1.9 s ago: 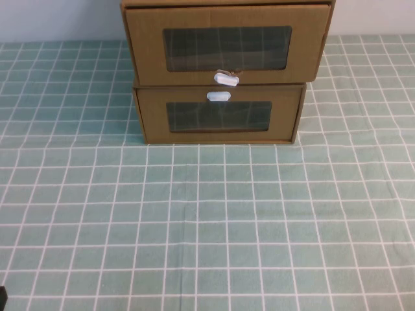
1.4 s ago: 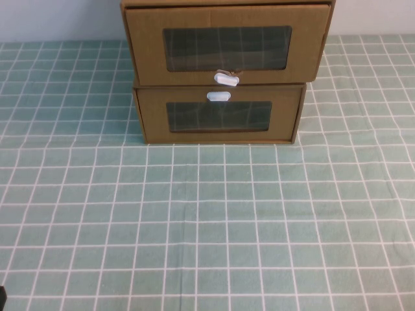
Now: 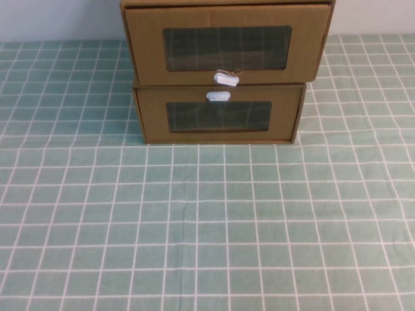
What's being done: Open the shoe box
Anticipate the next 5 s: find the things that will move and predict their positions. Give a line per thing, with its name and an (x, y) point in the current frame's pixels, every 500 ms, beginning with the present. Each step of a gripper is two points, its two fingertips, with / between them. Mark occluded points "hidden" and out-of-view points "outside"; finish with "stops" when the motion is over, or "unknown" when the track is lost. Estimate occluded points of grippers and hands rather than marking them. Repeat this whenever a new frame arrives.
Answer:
brown cardboard shoe box drawer with window: (228, 45) (228, 45) (228, 45) (228, 45) (229, 49) (231, 53) (231, 54) stops
right gripper: outside outside outside outside outside (279, 57)/(307, 47) (256, 68)/(284, 47) (232, 88)/(258, 58) (230, 95)/(252, 72) (229, 81)/(250, 63) (230, 81)/(252, 65)

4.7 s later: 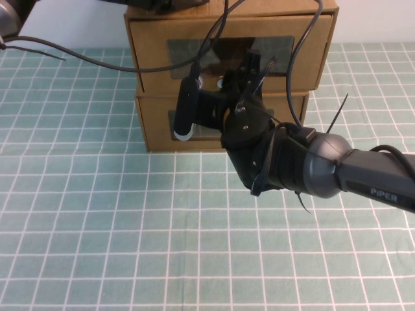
brown cardboard shoe box drawer with window: (231, 55) (232, 58) (233, 61) (235, 64) (234, 88) (235, 105) (231, 108) stops
left gripper: (208, 3)/(208, 1) (205, 2)/(205, 0) (201, 1)/(201, 0) (198, 1)/(198, 0) outside outside outside outside outside outside outside
right gripper: (228, 75)/(250, 60) (230, 85)/(253, 68) (233, 94)/(257, 76) (235, 104)/(261, 84) (231, 153)/(255, 138) (232, 189)/(258, 174) (223, 190)/(255, 182) (184, 196)/(231, 190) (171, 143)/(214, 112) outside outside

